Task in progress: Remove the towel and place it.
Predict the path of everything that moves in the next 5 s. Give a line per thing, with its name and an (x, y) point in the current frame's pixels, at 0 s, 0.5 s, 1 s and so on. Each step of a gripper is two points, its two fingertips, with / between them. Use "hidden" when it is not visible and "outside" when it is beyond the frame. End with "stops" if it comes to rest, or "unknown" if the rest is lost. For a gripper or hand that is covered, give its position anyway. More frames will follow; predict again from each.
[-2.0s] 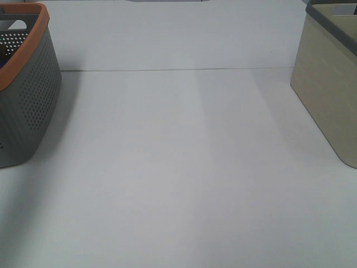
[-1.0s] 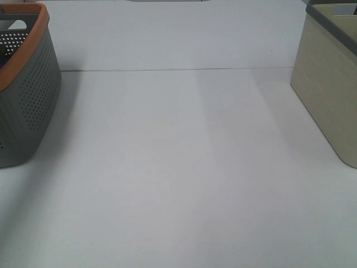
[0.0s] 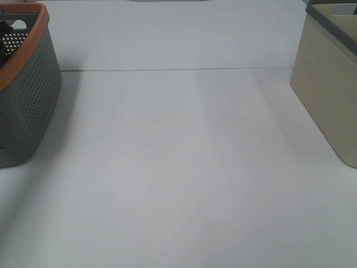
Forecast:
dark gray towel: hidden hidden hidden hidden (3, 40) (59, 24) (122, 45) (147, 72) (150, 79) stops
right gripper: outside outside outside outside outside outside outside outside outside (267, 82)/(295, 64) (218, 112)/(238, 93)

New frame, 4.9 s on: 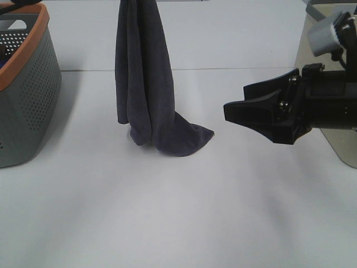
dark gray towel: (151, 79) (151, 79) (151, 79) (151, 79) (151, 79) (150, 80) (149, 83) (156, 81) (175, 72) (197, 58) (186, 54)
right gripper: (225, 112)/(244, 93) (173, 116)/(194, 99) (141, 119)/(161, 103) (127, 131)/(144, 116) (125, 146)/(139, 131) (125, 145)/(134, 135) (137, 142)/(139, 138) (188, 131)/(187, 126) (241, 126)/(238, 122) outside outside

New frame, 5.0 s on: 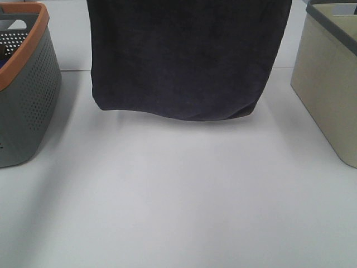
dark gray towel: (186, 54) (175, 45) (192, 66) (200, 94) (196, 113) (196, 125) (195, 135) (194, 140) stops
left gripper: outside outside outside (145, 66)/(143, 61) (136, 98)/(134, 94) (131, 122)/(129, 118) (140, 134)/(126, 123) (146, 81)/(123, 63) outside outside outside
right gripper: outside outside outside (255, 96)/(253, 93) (259, 144)/(260, 140) (264, 167)/(266, 164) (267, 183)/(271, 170) (267, 145)/(261, 123) outside outside outside

